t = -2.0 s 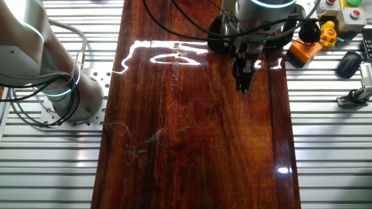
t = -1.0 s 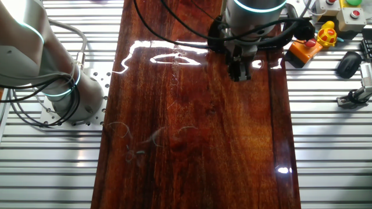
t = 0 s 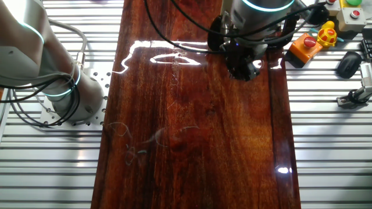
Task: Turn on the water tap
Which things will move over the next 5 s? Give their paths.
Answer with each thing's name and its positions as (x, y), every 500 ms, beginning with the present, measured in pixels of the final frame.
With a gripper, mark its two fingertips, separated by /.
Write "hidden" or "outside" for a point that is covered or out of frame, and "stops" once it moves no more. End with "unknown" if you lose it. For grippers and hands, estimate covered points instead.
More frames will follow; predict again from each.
black gripper: (231, 76)/(239, 79) (226, 66)/(234, 69) (214, 52)/(221, 55) (214, 51)/(221, 54) (217, 39)/(224, 41) (219, 30)/(226, 31) (221, 28)/(227, 30) (222, 27)/(229, 28) (225, 25)/(231, 26) (229, 23)/(236, 24) (233, 21)/(239, 22)

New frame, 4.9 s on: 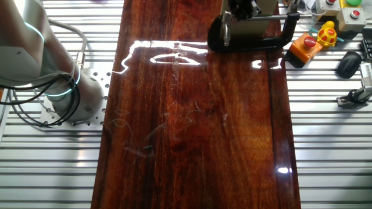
black gripper: (233, 21)/(239, 22) (235, 22)/(242, 23) (238, 23)/(245, 24) (240, 23)/(246, 24) (241, 22)/(247, 23) (241, 21)/(247, 22) (241, 21)/(247, 21) (242, 20)/(247, 21) (242, 20)/(248, 20) (242, 21)/(248, 21) (241, 24)/(247, 24)

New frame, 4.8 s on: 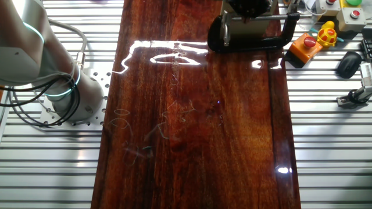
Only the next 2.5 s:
black gripper: (242, 21)/(248, 21) (240, 30)/(246, 30) (239, 35)/(245, 35) (234, 46)/(240, 47) (232, 59)/(238, 60) (231, 62)/(237, 64)

